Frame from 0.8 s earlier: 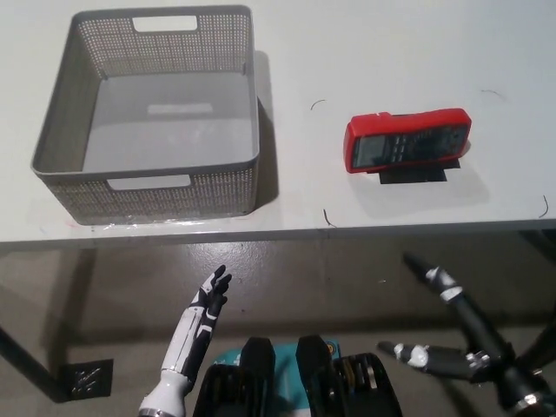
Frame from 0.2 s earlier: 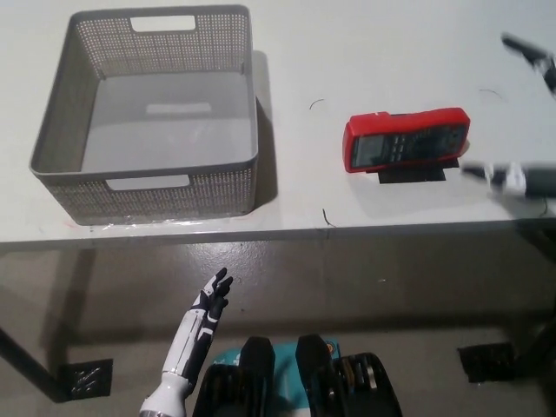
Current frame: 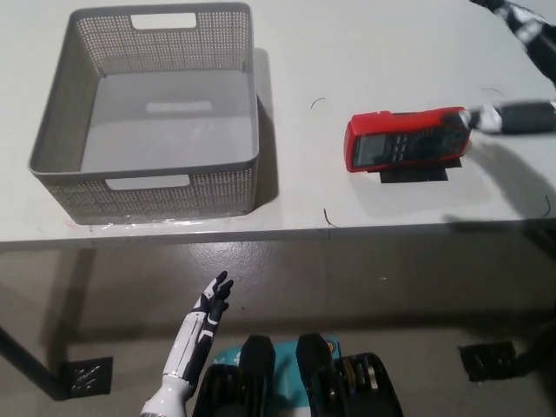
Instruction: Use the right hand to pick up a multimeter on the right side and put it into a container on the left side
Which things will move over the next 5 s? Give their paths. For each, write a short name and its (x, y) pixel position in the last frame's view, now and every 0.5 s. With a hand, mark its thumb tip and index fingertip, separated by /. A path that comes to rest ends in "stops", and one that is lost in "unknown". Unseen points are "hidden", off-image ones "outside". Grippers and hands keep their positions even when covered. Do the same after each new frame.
red multimeter: (409, 140) (409, 140) (409, 140) (409, 140) (409, 140) (412, 139) (409, 135) (424, 118) (442, 114) (420, 114) (381, 58)
left robot hand: (217, 285)/(226, 272) (218, 285)/(226, 272) (218, 285)/(227, 272) (219, 283)/(228, 269) (217, 278)/(227, 265) (217, 274)/(226, 260) (218, 269)/(228, 255) stops
right robot hand: (443, 119)/(462, 0) (420, 103)/(433, 14) (404, 99)/(414, 33) (395, 113)/(404, 57) (381, 138)/(390, 87) (397, 169)/(396, 113) (413, 166)/(404, 116) (425, 136)/(426, 99) (439, 120)/(449, 99) (421, 109)/(429, 105) (393, 52)/(388, 54)

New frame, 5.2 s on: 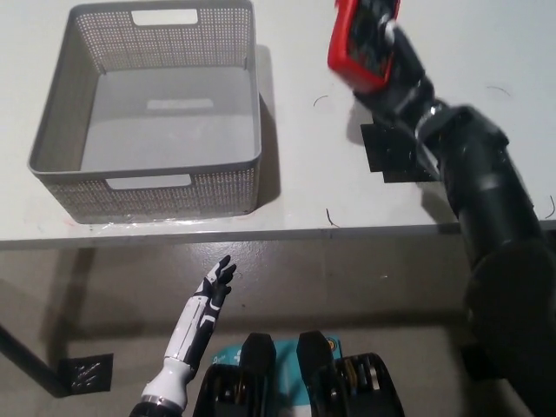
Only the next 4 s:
red multimeter: (366, 23) hidden (149, 7) (163, 52) (160, 96) (141, 146) stops
left robot hand: (220, 269)/(229, 255) (222, 270)/(231, 256) (225, 272)/(235, 258) (228, 272)/(238, 258) (232, 269)/(244, 256) (237, 268)/(250, 255) (238, 272)/(250, 259) (236, 280)/(249, 269) (233, 283)/(246, 271)
right robot hand: (384, 19)/(372, 21) outside (135, 4)/(163, 0) (156, 58)/(181, 36) (163, 56)/(188, 25) (154, 33)/(185, 3) outside (415, 188)/(408, 160) (398, 326)/(398, 285)

